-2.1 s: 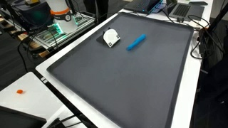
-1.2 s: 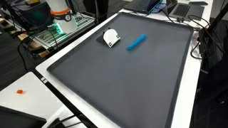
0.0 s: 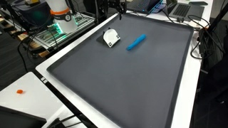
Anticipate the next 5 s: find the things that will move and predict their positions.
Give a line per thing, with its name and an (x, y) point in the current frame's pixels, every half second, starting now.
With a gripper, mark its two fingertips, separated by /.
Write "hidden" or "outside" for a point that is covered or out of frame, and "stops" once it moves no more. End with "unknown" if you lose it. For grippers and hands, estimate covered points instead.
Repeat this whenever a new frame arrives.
white dough scraper: (112, 38) (112, 38) (112, 38) (112, 38) (112, 38) (113, 38) (114, 37) (116, 35) (121, 23) (132, 11) (137, 11)
gripper: (106, 16)/(120, 19) (105, 21)/(118, 25) (105, 26)/(117, 30) (107, 30)/(119, 33) (107, 33)/(118, 36) (111, 35)/(116, 37) (115, 36)/(116, 37) (118, 34)/(119, 34) (122, 21)/(123, 21) (130, 10)/(131, 10) (135, 10)/(135, 10)

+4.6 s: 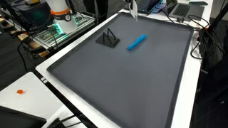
white dough scraper: (134, 9) (138, 11) (139, 13) (139, 15) (141, 18) (145, 23) (147, 28) (147, 30) (147, 32) (147, 32) (146, 33)
gripper: (132, 9)/(132, 9) (136, 11)/(136, 11) (138, 13)/(138, 13) (137, 14)/(138, 14) (139, 18)/(139, 18) (142, 23)/(143, 23) (144, 28)/(144, 28) (145, 31)/(145, 31) (145, 32)/(145, 32) (145, 33)/(145, 33) (144, 33)/(144, 33)

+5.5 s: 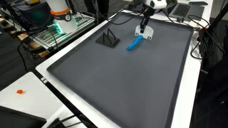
white dough scraper: (144, 32) (141, 31) (139, 30) (140, 27) (142, 26) (142, 28) (141, 30) (141, 32) (141, 33) stops
gripper: (142, 33)/(142, 32) (138, 31)/(139, 30) (137, 30)/(137, 29) (138, 28)/(138, 27) (140, 26)/(140, 26) (139, 29)/(139, 28) (139, 31)/(139, 31) (138, 32)/(139, 32) stops

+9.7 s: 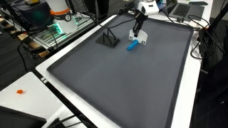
white dough scraper: (138, 37) (138, 37) (138, 36) (139, 35) (139, 36) (137, 39) (136, 41) (135, 41) (136, 40) (137, 36) (132, 31)
gripper: (136, 37)/(136, 36) (136, 36)/(136, 36) (135, 36)/(136, 36) (137, 34)/(137, 34) (136, 36)/(136, 36) (134, 39)/(134, 39) (133, 41)/(133, 40) (133, 40)/(133, 40) (133, 40)/(133, 39) (134, 36)/(135, 36) (131, 29)/(131, 29)

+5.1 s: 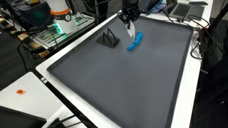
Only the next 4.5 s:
white dough scraper: (131, 30) (122, 31) (116, 35) (114, 37) (114, 38) (114, 38) (113, 38) (113, 38) stops
gripper: (129, 29)/(129, 29) (122, 30)/(122, 30) (117, 33)/(117, 33) (115, 34)/(116, 34) (116, 35)/(116, 35) (116, 36)/(116, 36) (116, 36)/(116, 36) (113, 36)/(119, 36) (107, 29)/(121, 30) (105, 17)/(121, 16)

